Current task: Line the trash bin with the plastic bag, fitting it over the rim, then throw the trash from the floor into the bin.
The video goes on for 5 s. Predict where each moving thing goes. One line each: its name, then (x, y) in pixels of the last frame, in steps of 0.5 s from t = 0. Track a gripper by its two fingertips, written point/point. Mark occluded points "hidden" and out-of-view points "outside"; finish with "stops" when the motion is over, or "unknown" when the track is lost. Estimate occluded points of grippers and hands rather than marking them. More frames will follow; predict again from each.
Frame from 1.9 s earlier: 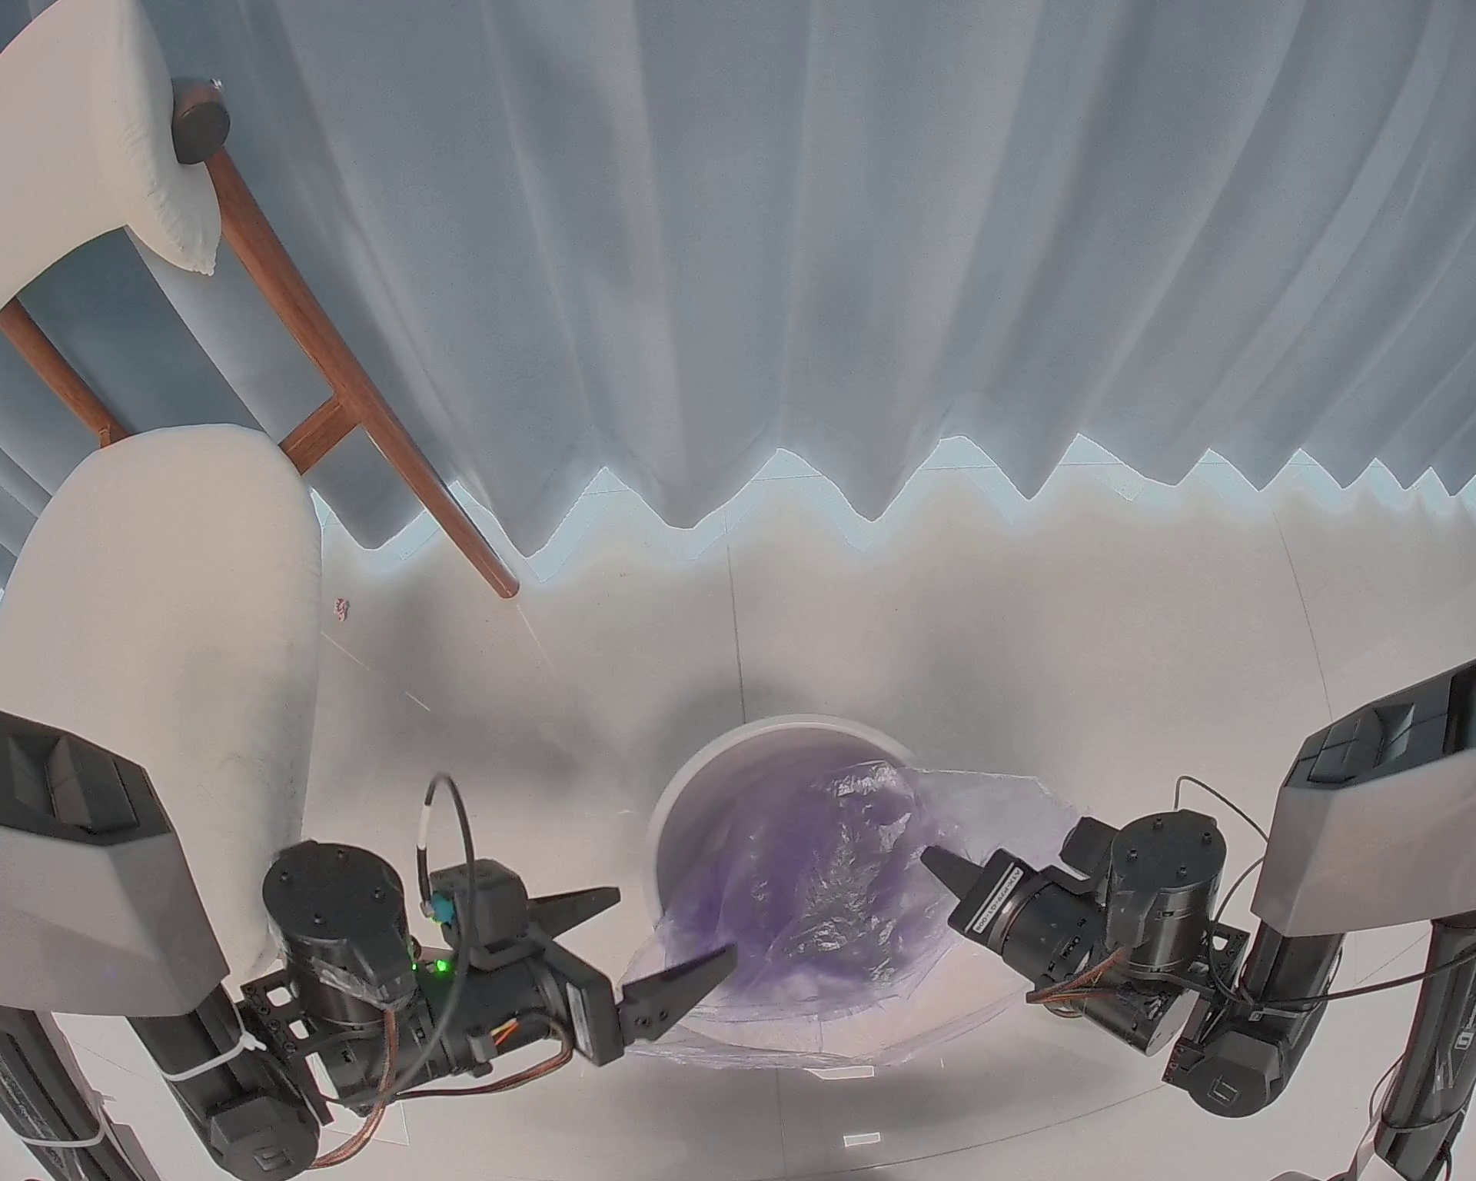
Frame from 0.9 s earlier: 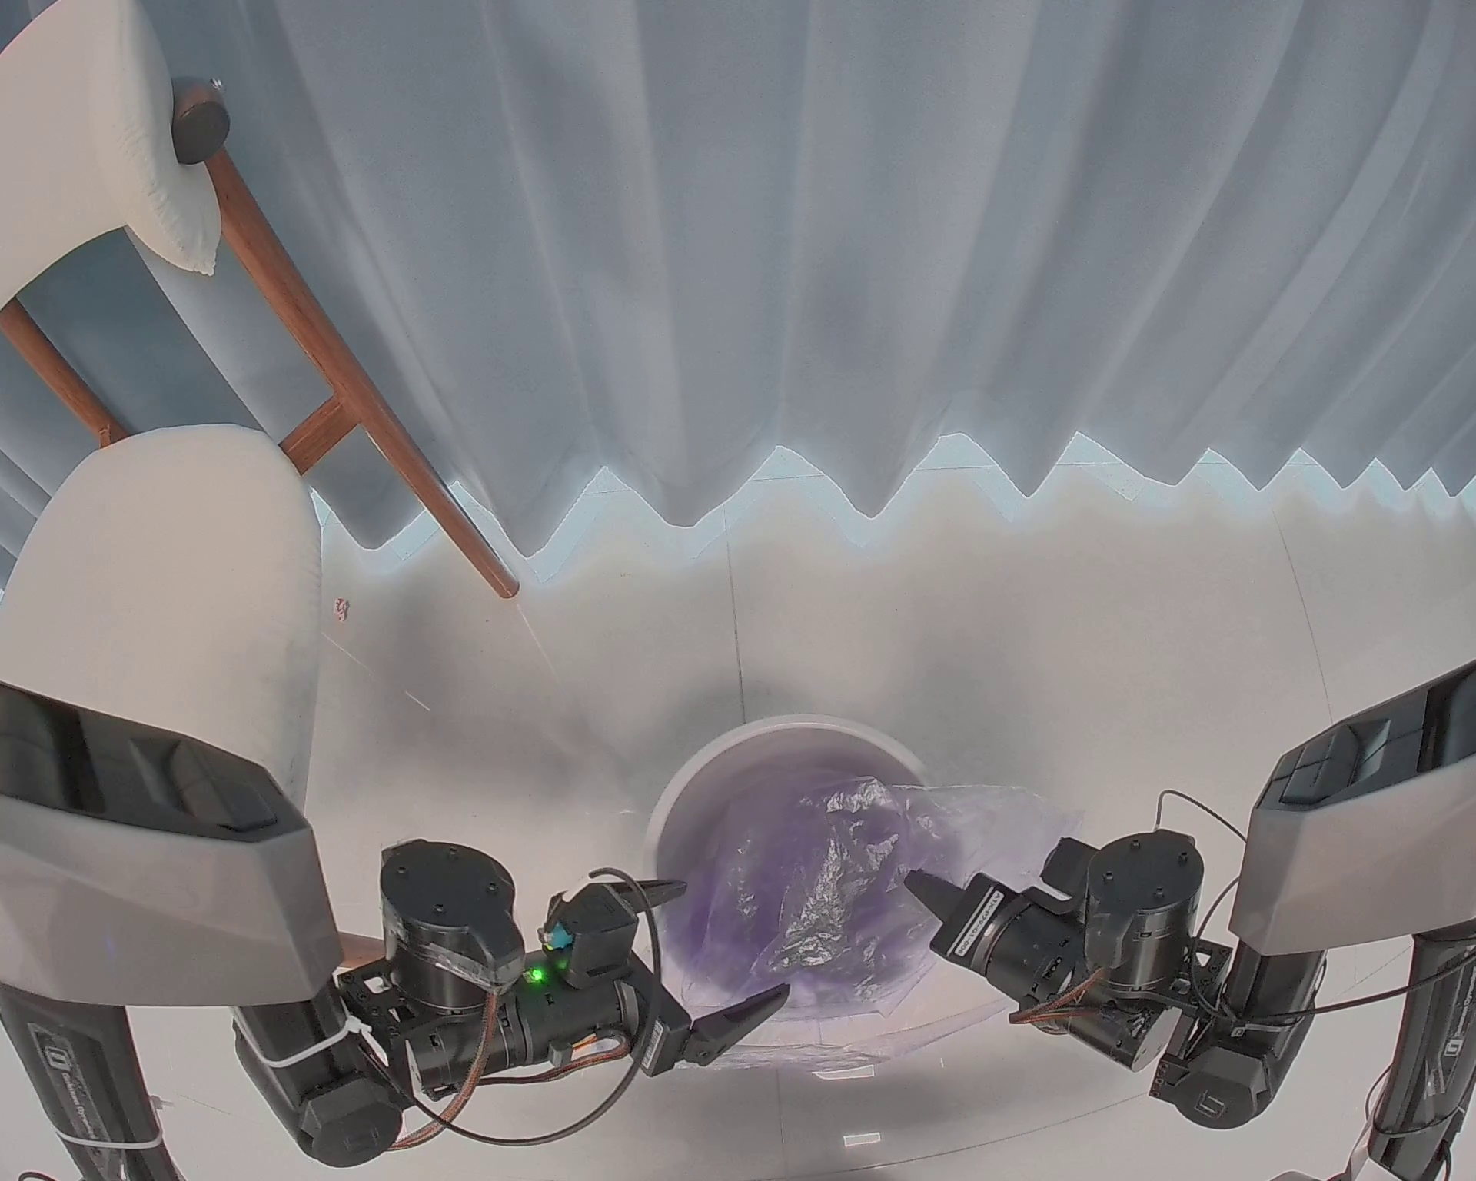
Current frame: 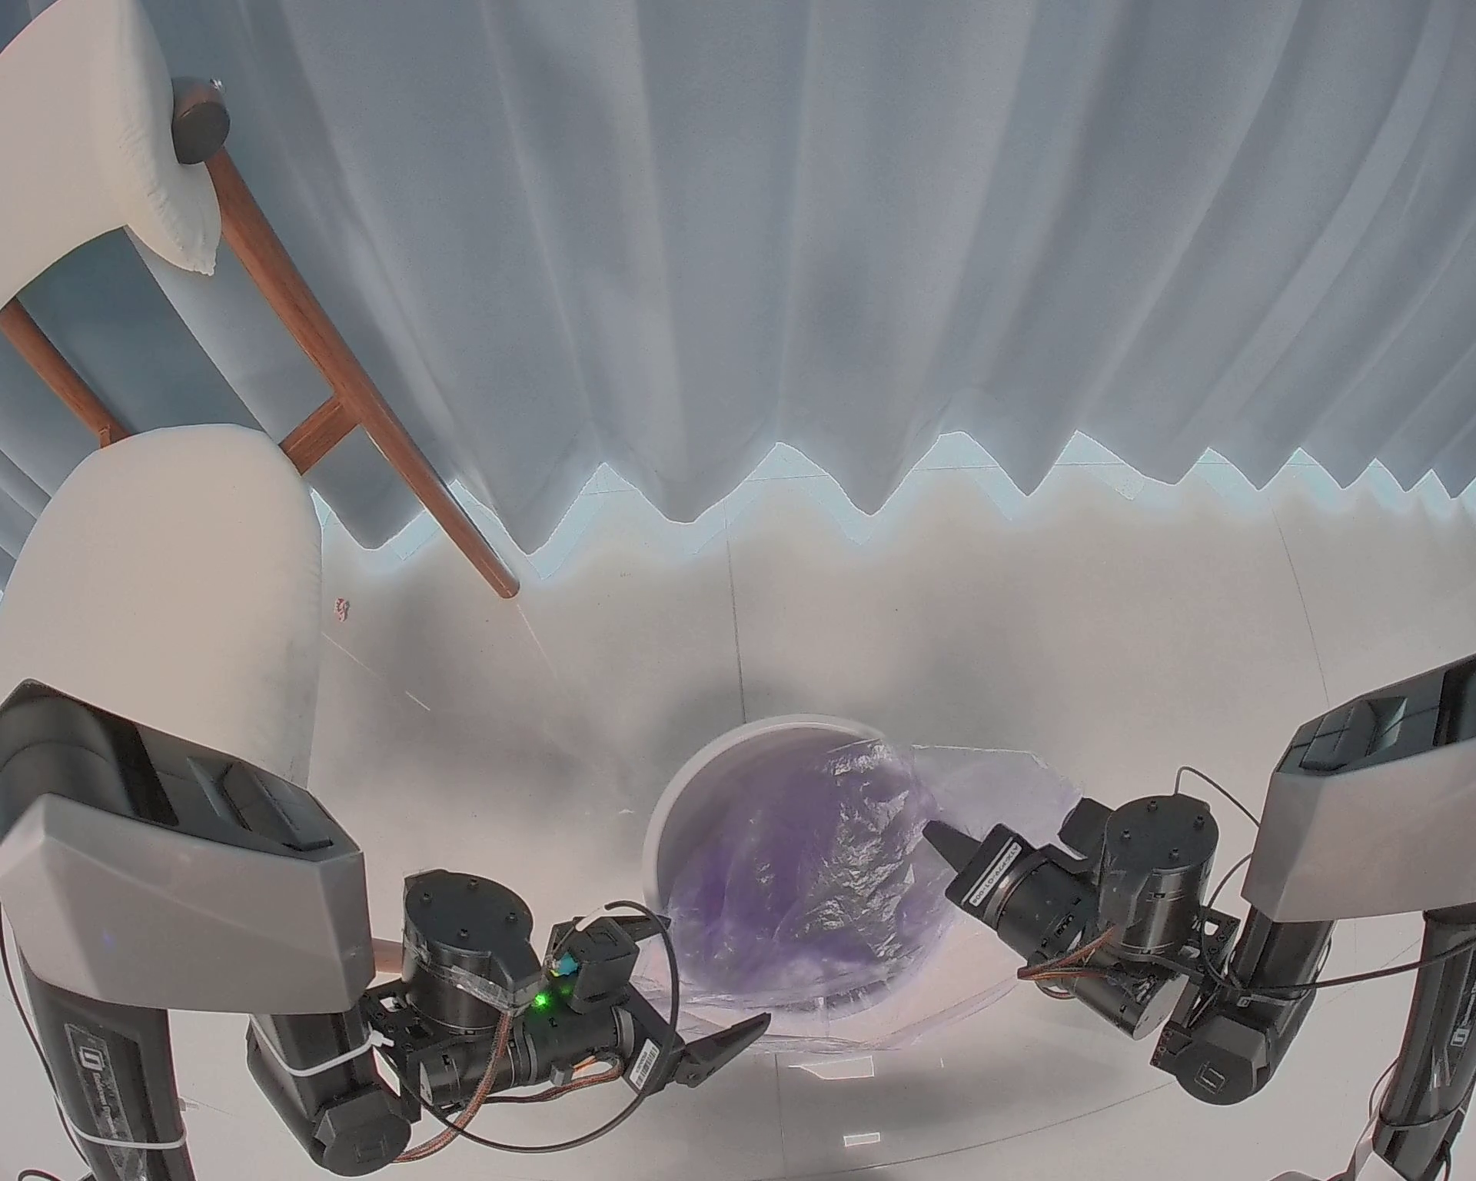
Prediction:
translucent purple plastic bag: (839, 900) (849, 890) (837, 872) (827, 848) (821, 830) (820, 847) (822, 880) (823, 875) (823, 867) (819, 875) (816, 883)
robot's left gripper: (668, 930)/(761, 1021) (715, 946)/(720, 950) (666, 890)/(671, 891) (639, 864)/(643, 863) (614, 843)/(619, 842) (608, 852)/(613, 852) (613, 902)/(618, 902) (610, 909)/(614, 907) (600, 904)/(605, 902) (580, 982)/(584, 980) (600, 1007)/(605, 1005)
robot's right gripper: (934, 835)/(938, 838) (933, 823)/(937, 826) (881, 747)/(885, 751) (829, 639)/(833, 643) (833, 605)/(836, 609) (830, 631)/(834, 635) (839, 679)/(843, 682) (829, 634)/(899, 710) (971, 868)/(1044, 912) (986, 932)/(1055, 973) (932, 919)/(1006, 962)

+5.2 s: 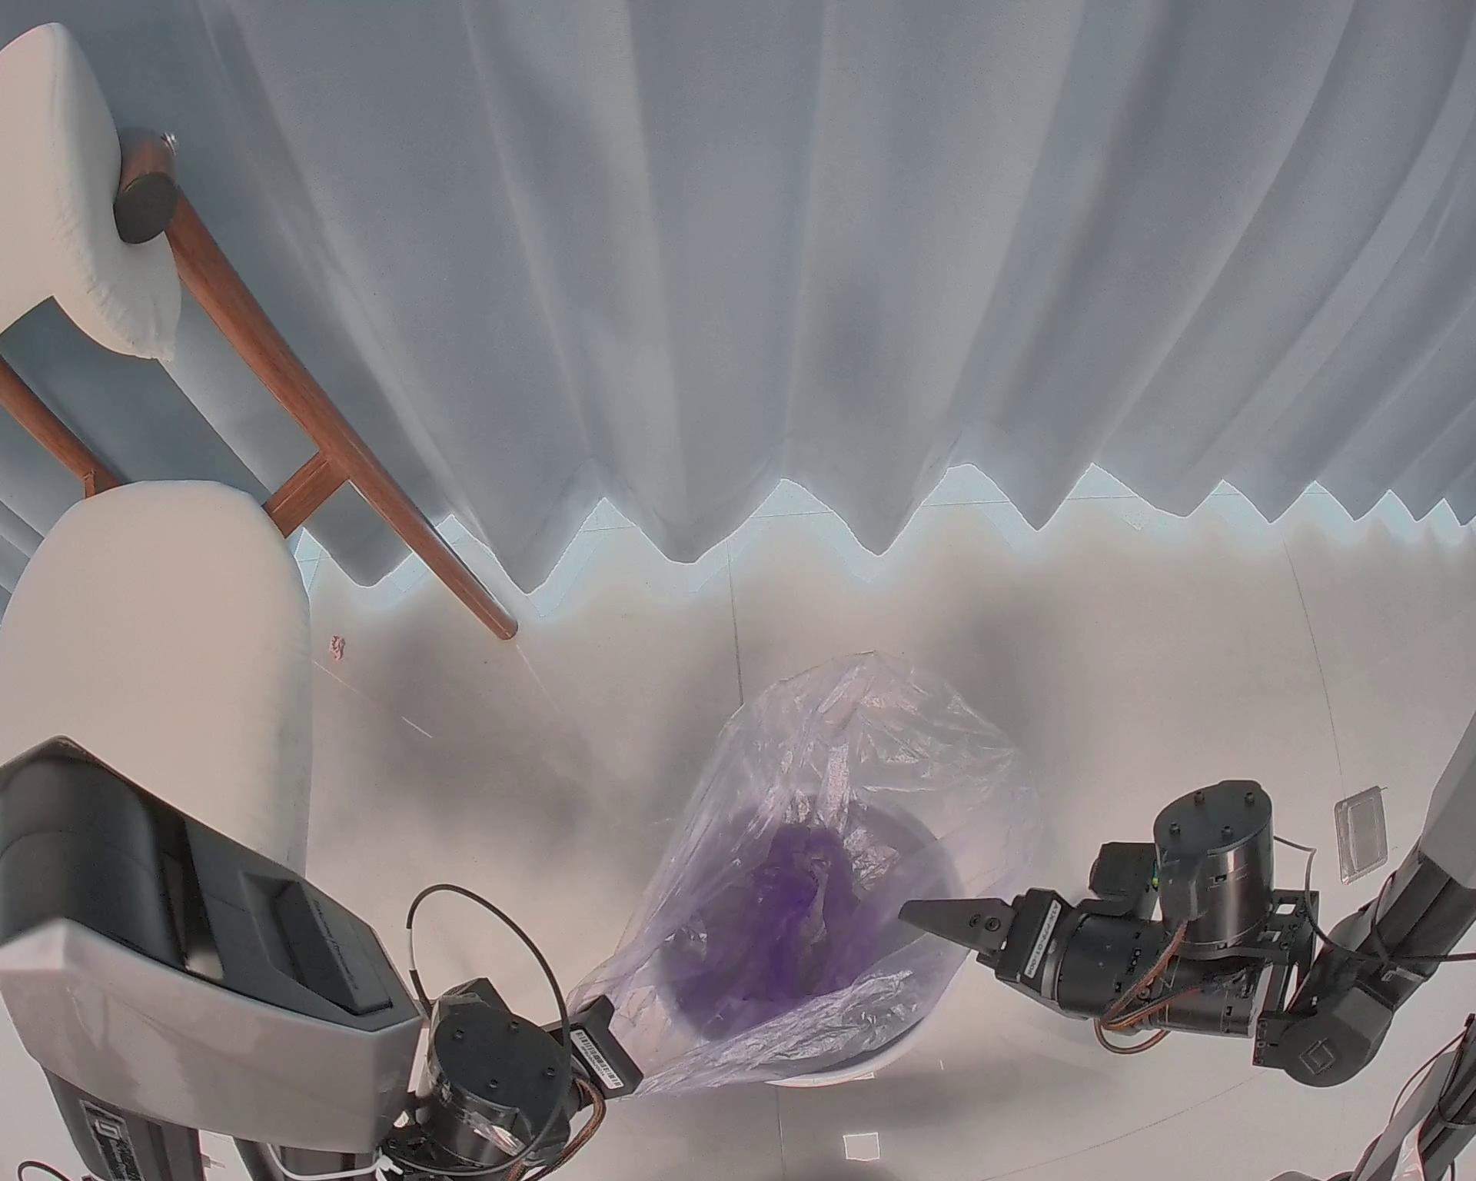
translucent purple plastic bag: (814, 886) (821, 891) (826, 898) (833, 902) (836, 904) (833, 909) (793, 890) (821, 840) (820, 842) (819, 845) (810, 875)
robot's left gripper: (599, 1008)/(604, 1006) (559, 1029)/(629, 1007) (559, 958)/(682, 961) (624, 941)/(739, 1010) (628, 871)/(745, 923) (661, 931)/(667, 934) (550, 871)/(556, 873) (571, 879)/(577, 881) (581, 845)/(587, 846) (570, 902)/(575, 902) (563, 964)/(568, 965)
robot's right gripper: (909, 918)/(985, 962) (946, 960)/(951, 962) (962, 978)/(967, 981) (965, 985)/(970, 987) (964, 988)/(968, 990) (961, 992)/(966, 995) (958, 967)/(963, 969) (1007, 878)/(1011, 882) (1021, 814)/(1024, 818) (1021, 839)/(1024, 843) (1026, 887)/(1030, 890)

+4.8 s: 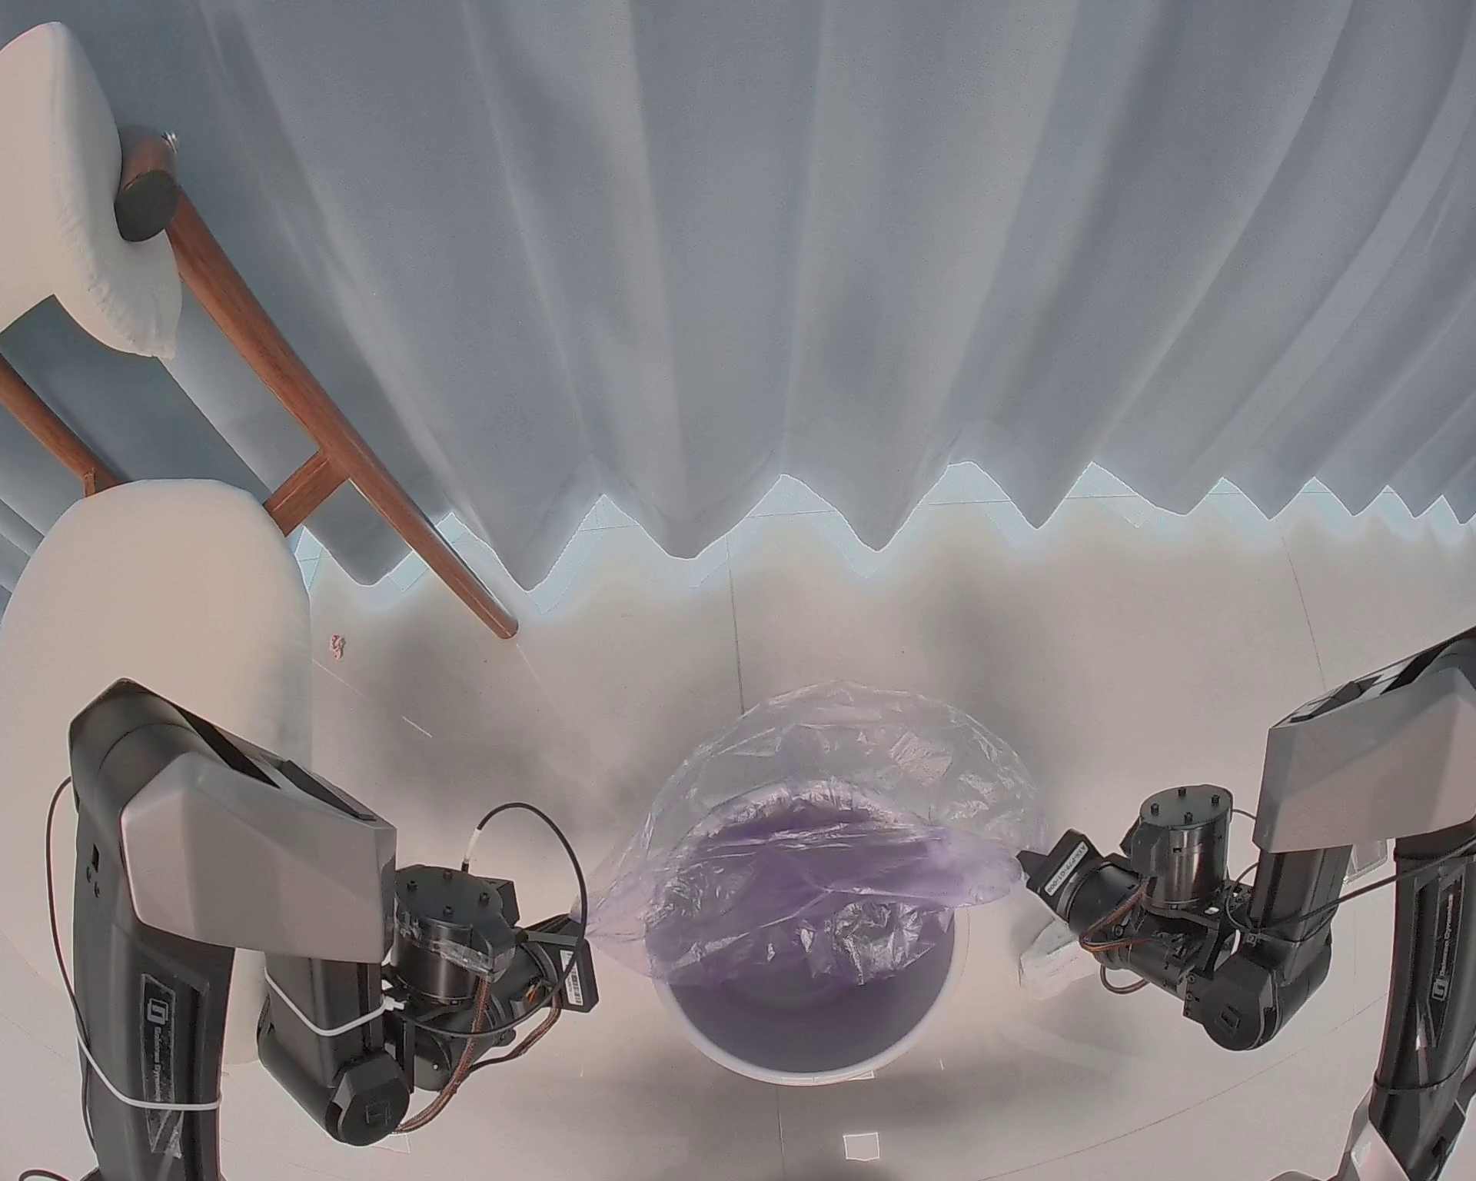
translucent purple plastic bag: (819, 847) (798, 918) (800, 913) (804, 861) (798, 781) (792, 739) (791, 737) (788, 741) (787, 757) (789, 780) (791, 803)
robot's left gripper: (570, 923)/(575, 924) (550, 1004)/(556, 1005) (529, 994)/(600, 1011) (490, 963)/(609, 981) (458, 902)/(577, 899) (340, 765)/(428, 718) (267, 755)/(334, 684) (277, 758)/(339, 683) (350, 789)/(398, 708) (408, 851)/(477, 788) (431, 868)/(505, 812)
robot's right gripper: (1023, 865)/(1026, 868) (1029, 949)/(1032, 952) (1004, 954)/(1046, 983) (1027, 908)/(1085, 965) (1039, 841)/(1089, 906) (924, 768)/(978, 853) (841, 684)/(890, 789) (854, 725)/(871, 770) (877, 902)/(881, 908) (866, 994)/(871, 997) (828, 995)/(918, 1039)

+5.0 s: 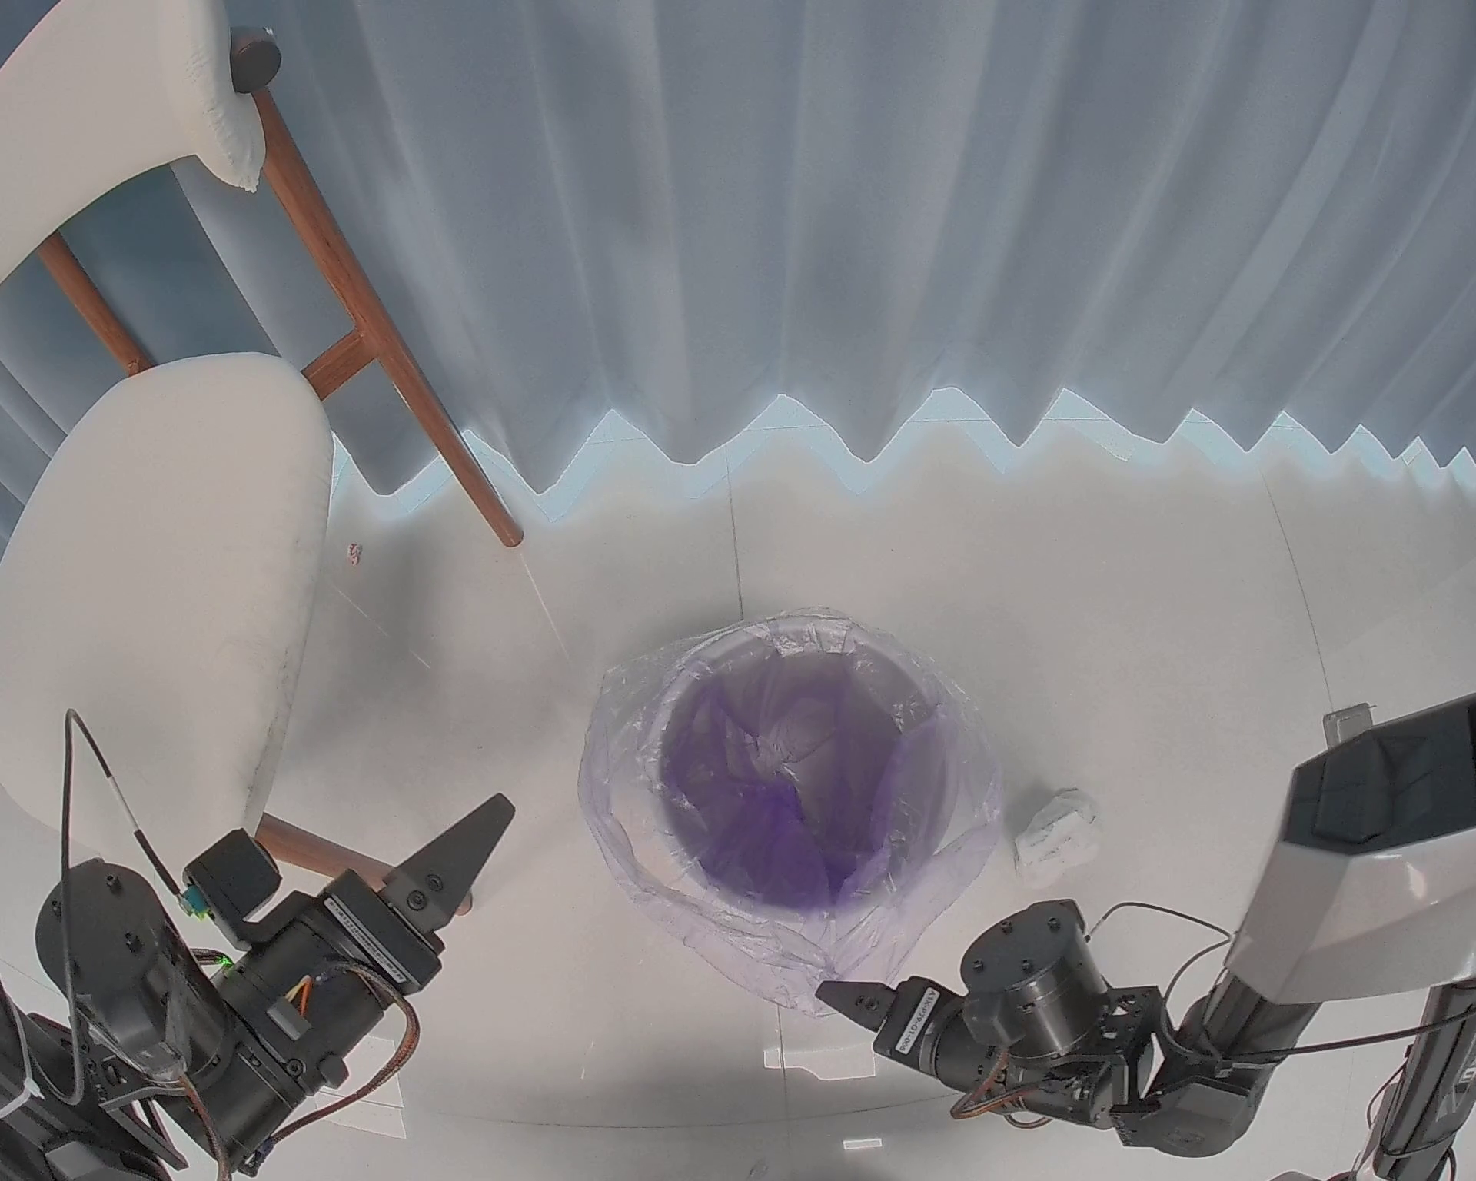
robot's left gripper: (431, 868)/(505, 812) (546, 953)/(637, 917) (644, 954)/(738, 916) (689, 916)/(703, 909) (671, 984)/(677, 982) (717, 1025)/(723, 1023) (730, 1043)/(736, 1042) (714, 1047)/(720, 1046) (680, 982)/(685, 981) (655, 959)/(661, 958) (610, 1011)/(616, 1010)
robot's right gripper: (828, 995)/(918, 1039) (941, 956)/(1004, 1012) (971, 938)/(1022, 1007) (939, 981)/(1000, 1039) (934, 961)/(1000, 1014) (915, 855)/(984, 920) (951, 906)/(956, 911) (986, 912)/(990, 916) (994, 851)/(997, 854) (985, 812)/(988, 815) (987, 827)/(1044, 889)

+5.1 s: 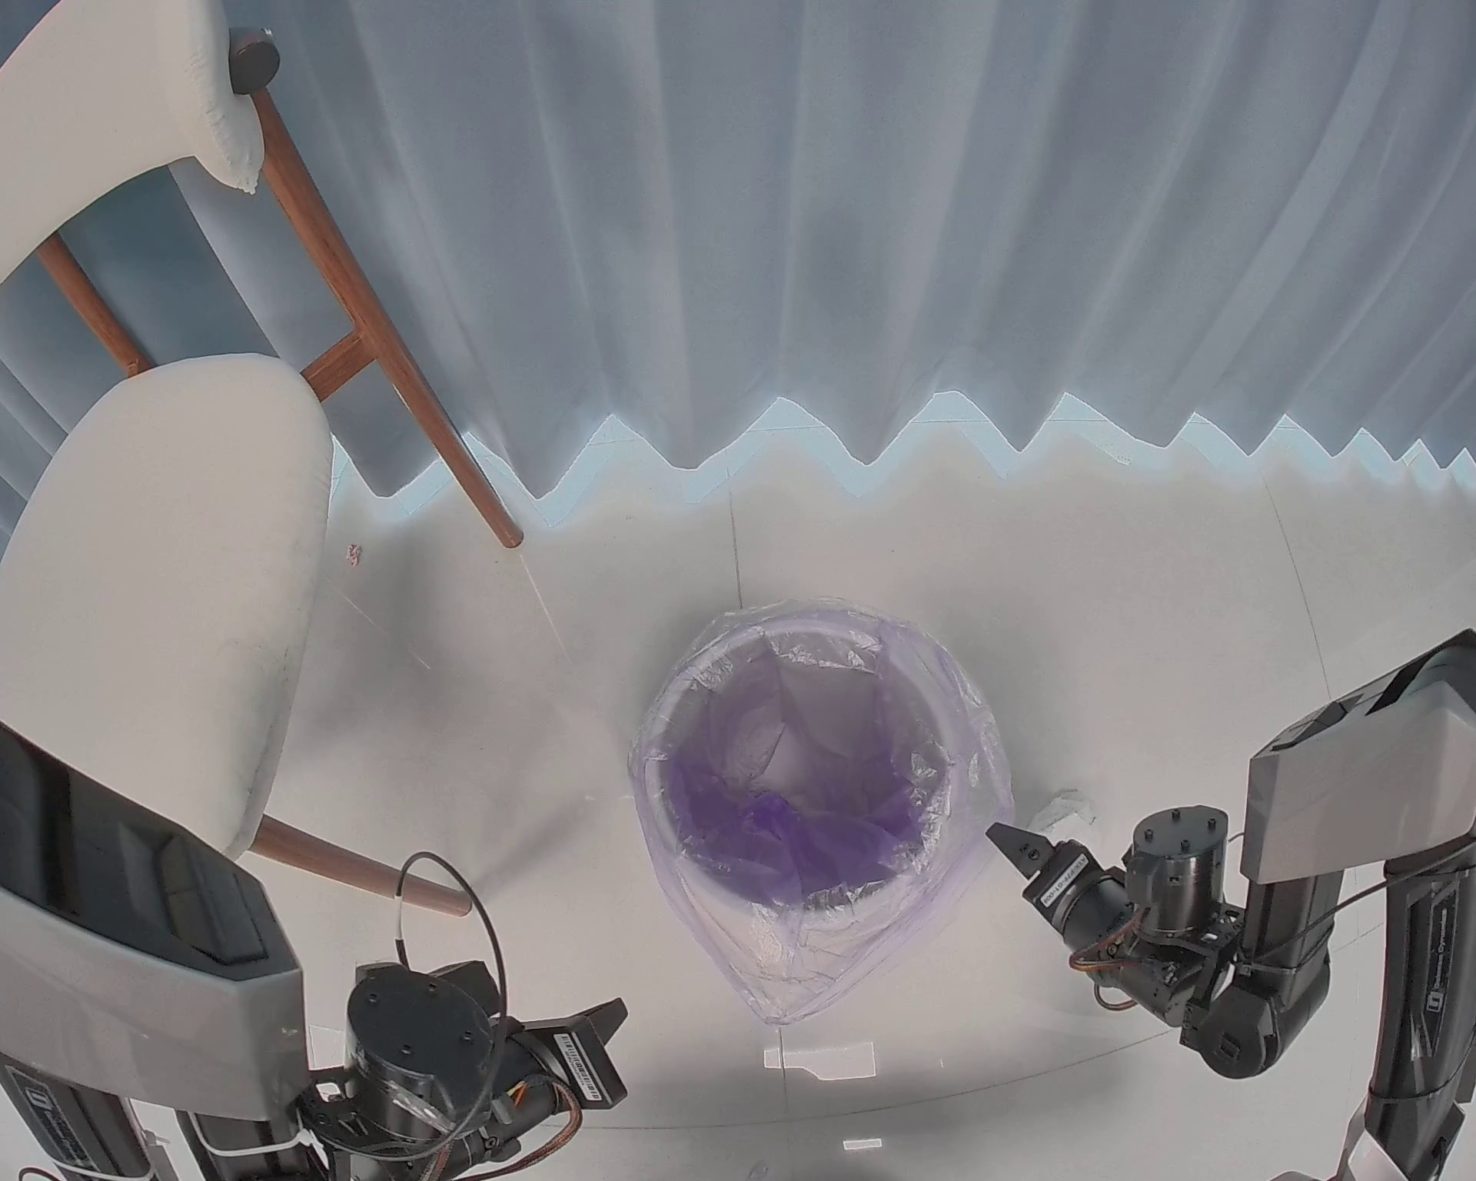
robot's left gripper: (614, 1012)/(620, 1011) (711, 1006)/(719, 1005) (701, 1029)/(816, 1018) (708, 976)/(810, 958) (739, 967)/(744, 966) (705, 968)/(711, 967) (654, 977)/(748, 975) (579, 933)/(697, 932) (372, 804)/(470, 782) (267, 793)/(349, 810) (289, 947)/(380, 1027)
robot's right gripper: (996, 838)/(1053, 901) (1023, 862)/(1074, 932) (1035, 864)/(1083, 938) (1028, 871)/(1077, 943) (1030, 871)/(1080, 944) (1039, 871)/(1089, 943) (1055, 871)/(1106, 943) (1083, 835)/(1131, 908) (1156, 759)/(1202, 835) (1214, 704)/(1268, 771) (1168, 722)/(1224, 766)

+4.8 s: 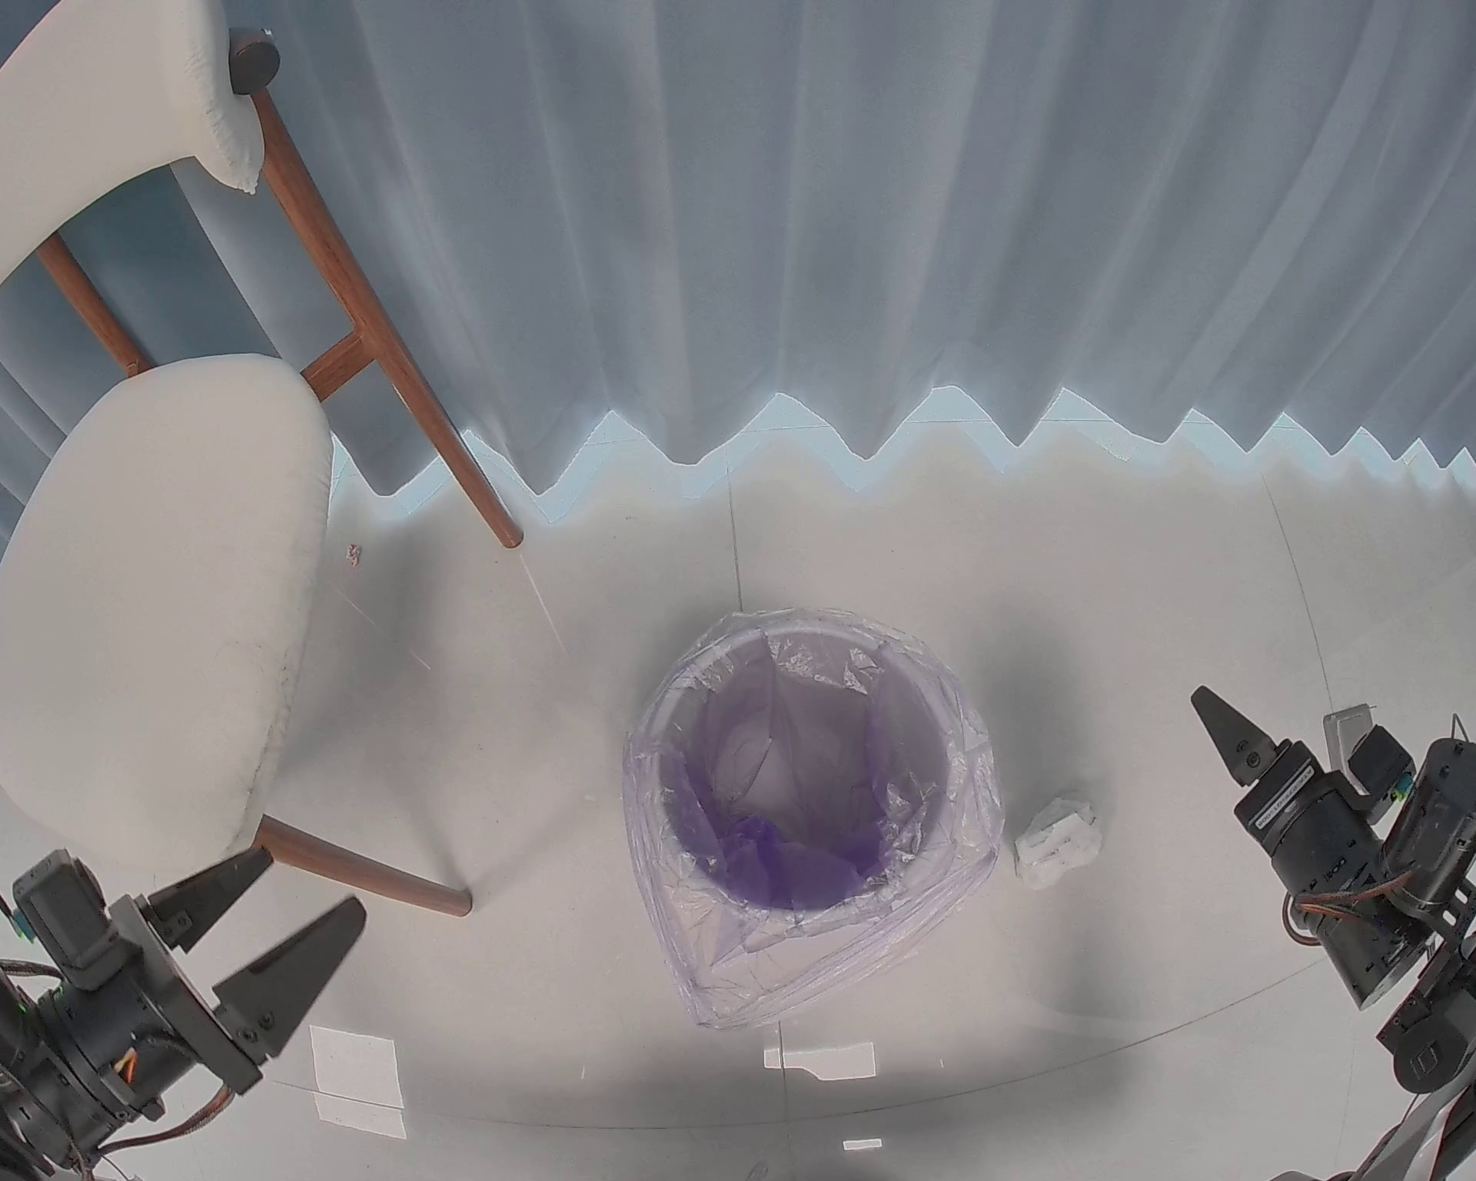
translucent purple plastic bag: (807, 807) (807, 825) (807, 842) stops
robot's left gripper: (268, 856)/(356, 911) (285, 995)/(373, 1092) (205, 925)/(299, 985) (84, 961)/(169, 966) (60, 982)/(173, 1032) (88, 998)/(195, 1056) stops
robot's right gripper: (1200, 703)/(1253, 763) (1105, 771)/(1169, 792) (1037, 746)/(1108, 766) (1013, 715)/(1090, 733) (988, 720)/(1071, 711) (961, 764)/(1045, 734) (944, 773)/(1022, 744) (987, 715)/(991, 714) (1004, 692)/(1007, 693) (982, 734)/(985, 736) (973, 758)/(977, 759)

